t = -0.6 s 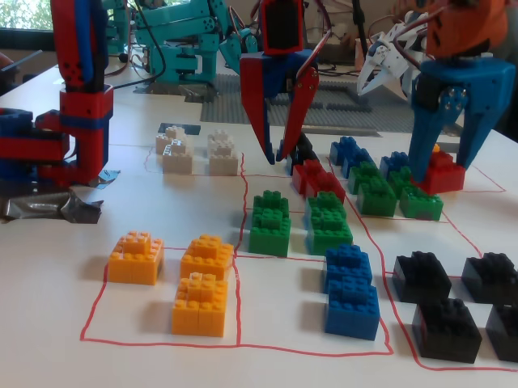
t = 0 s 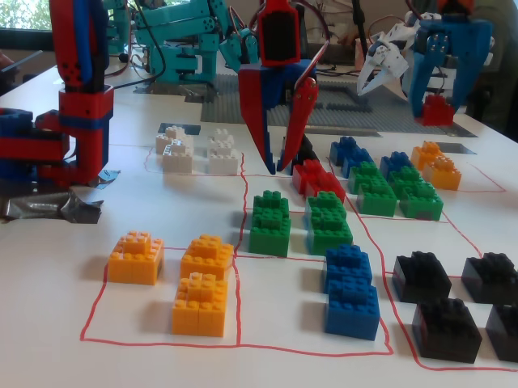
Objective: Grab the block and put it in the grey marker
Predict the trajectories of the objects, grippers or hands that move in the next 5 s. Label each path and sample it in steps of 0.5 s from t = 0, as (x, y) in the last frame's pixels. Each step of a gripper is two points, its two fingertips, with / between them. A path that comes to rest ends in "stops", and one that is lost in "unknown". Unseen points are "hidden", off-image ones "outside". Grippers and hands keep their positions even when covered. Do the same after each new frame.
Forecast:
red block: (435, 111) (444, 120) (452, 130) (452, 140) stops
red block: (325, 189) (325, 189) (325, 189) (325, 189) (325, 189) (324, 189) (322, 189) (321, 170) (321, 146) (294, 86) (239, 65)
left gripper: (272, 173)/(279, 171) (283, 177)/(310, 171) (294, 181)/(341, 172) (298, 191)/(353, 183) (299, 196)/(352, 190) (300, 199)/(351, 193) (303, 202)/(343, 197) (302, 184)/(342, 180) (299, 160)/(342, 158) (280, 100)/(311, 96) (234, 78)/(253, 73)
right gripper: (418, 117)/(453, 111) (427, 125)/(460, 121) (437, 133)/(467, 131) (435, 144)/(467, 143) (421, 142)/(463, 147) (418, 138)/(462, 141) stops

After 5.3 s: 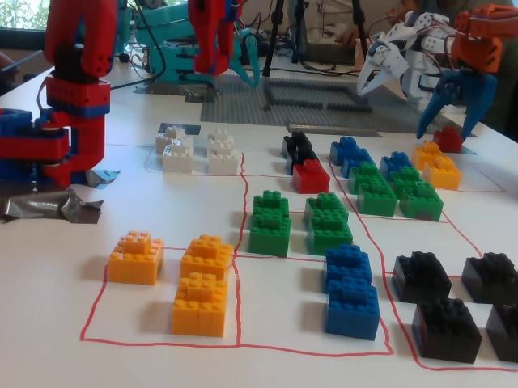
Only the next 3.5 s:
red block: (209, 61) (190, 88) (175, 108) (167, 118) stops
left gripper: (209, 74)/(223, 70) (193, 99)/(202, 95) (182, 116)/(189, 109) (179, 118)/(187, 107) (184, 95)/(189, 89) (215, 58)/(219, 56) (253, 62)/(259, 59) (284, 65)/(291, 62)
right gripper: (418, 138)/(462, 141) (418, 138)/(462, 141) (419, 136)/(460, 139) (420, 132)/(456, 132) (425, 133)/(460, 131) (442, 123)/(456, 124) stops

